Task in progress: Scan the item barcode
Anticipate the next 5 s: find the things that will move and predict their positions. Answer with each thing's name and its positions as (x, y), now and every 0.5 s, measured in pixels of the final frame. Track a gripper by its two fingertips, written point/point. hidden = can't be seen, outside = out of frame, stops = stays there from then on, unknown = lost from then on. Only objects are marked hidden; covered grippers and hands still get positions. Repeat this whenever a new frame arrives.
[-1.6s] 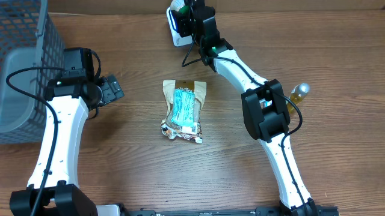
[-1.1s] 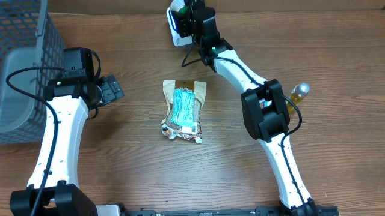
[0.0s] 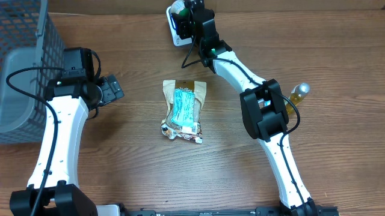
green-lidded jar: (180, 8) (202, 41) (224, 74) (244, 100) (255, 100) stops
robot's right gripper: (177, 16)/(191, 12) (184, 11)/(200, 7) (217, 73)/(234, 69) (241, 103)/(257, 101) (243, 101)/(268, 100) (236, 84)/(262, 83) (222, 81)/(246, 82) (199, 93)/(223, 91) (176, 106)/(200, 100) (175, 106)/(200, 101) (176, 108)/(201, 106)

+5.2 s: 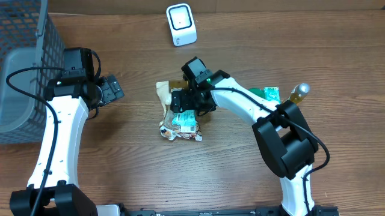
teal wrapped packet: (184, 109) (171, 113) (164, 115) (161, 116) (162, 116) (157, 116) (152, 117) stops
beige and brown snack pouch: (179, 111) (167, 115) (161, 117) (158, 118) (157, 118) (154, 118) (149, 118) stops
robot's right gripper: (172, 109)/(197, 108) (162, 114)/(184, 112) (152, 120)/(175, 118) (154, 119)/(177, 121) (158, 128)/(182, 130) (146, 131)/(170, 134) (143, 136)/(166, 137) (160, 120)/(178, 121) (158, 120)/(172, 120) (157, 116)/(170, 116) (158, 115)/(168, 115)

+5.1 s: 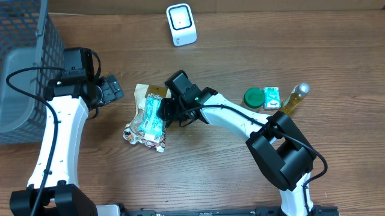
teal wrapped packet: (153, 117) (153, 117) (152, 117) (151, 117) (155, 116) (170, 116) (184, 119) (185, 120) (186, 122) stops
robot's left gripper: (87, 105)/(115, 91) (87, 105)/(115, 91) (87, 105)/(115, 91) (87, 105)/(115, 91) (87, 105)/(115, 91) (87, 105)/(115, 91) (87, 105)/(115, 91) (87, 105)/(115, 91) (92, 94)/(117, 80) (161, 107)/(161, 107) (179, 125)/(179, 125)
robot's right gripper: (159, 115)/(167, 114) (157, 114)/(169, 114) (155, 117)/(166, 116) (156, 117)/(164, 116) (159, 116)/(159, 116) (181, 112)/(181, 112) (193, 119)/(194, 119) (190, 122)/(200, 122) (189, 114)/(205, 115) (201, 114)/(208, 115) (196, 105)/(201, 105)

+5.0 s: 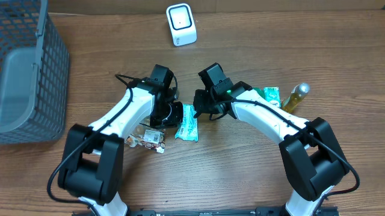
robot's left gripper: (179, 125)/(179, 125) (180, 130)/(180, 130) (189, 126)/(189, 126) (181, 129)/(181, 129) (175, 128)/(179, 128) (176, 128)/(178, 128) (181, 129)/(183, 129) (184, 127)/(185, 127) (184, 124)/(184, 124) (189, 125)/(189, 125) (188, 125)/(188, 125)
robot's right gripper: (196, 105)/(201, 105) (195, 110)/(198, 110) (196, 112)/(199, 112) (196, 112)/(199, 112) (197, 114)/(201, 115) (202, 119)/(202, 119) (194, 124)/(195, 124) (192, 126)/(193, 126) (192, 123)/(193, 123) (195, 123)/(196, 123) (198, 122)/(199, 123)

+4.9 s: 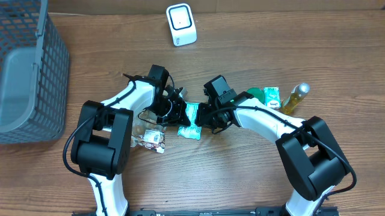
teal wrapped packet: (190, 121) (185, 121) (184, 121) (183, 121) (183, 121) (183, 121) (183, 121) (183, 121) (183, 121) (183, 121) (183, 117)
robot's left gripper: (189, 125)/(189, 125) (182, 125)/(182, 125) (174, 121)/(175, 120) (172, 128)/(172, 128) (171, 125)/(171, 125) (174, 125)/(174, 125) (176, 125)/(177, 125) (176, 125)/(177, 125) (176, 127)/(176, 127) (175, 127)/(175, 127) (175, 120)/(175, 120)
robot's right gripper: (198, 122)/(198, 123) (199, 121)/(200, 122) (199, 121)/(199, 121) (193, 125)/(193, 125) (189, 128)/(189, 128) stops

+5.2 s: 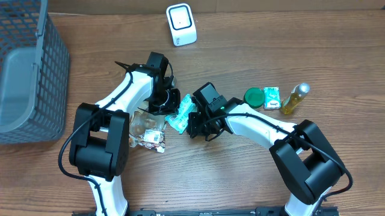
teal wrapped packet: (182, 114) (183, 112) (193, 115) (196, 117) stops
robot's left gripper: (177, 112)/(177, 112) (179, 106)/(179, 106) (190, 110)/(190, 110) (189, 110)/(190, 110) (189, 110)/(189, 110) (189, 110)/(189, 110) (185, 112)/(185, 112) (176, 104)/(176, 104) (180, 123)/(180, 123) (180, 124)/(181, 123) (180, 119)/(180, 119)
robot's right gripper: (189, 131)/(189, 131) (190, 127)/(191, 127) (194, 110)/(202, 110) (204, 107)/(211, 108) (208, 114)/(209, 114) (205, 113)/(205, 113) (209, 120)/(209, 120) (208, 119)/(208, 119) (206, 118)/(206, 118) (203, 118)/(203, 118) (205, 104)/(205, 104)

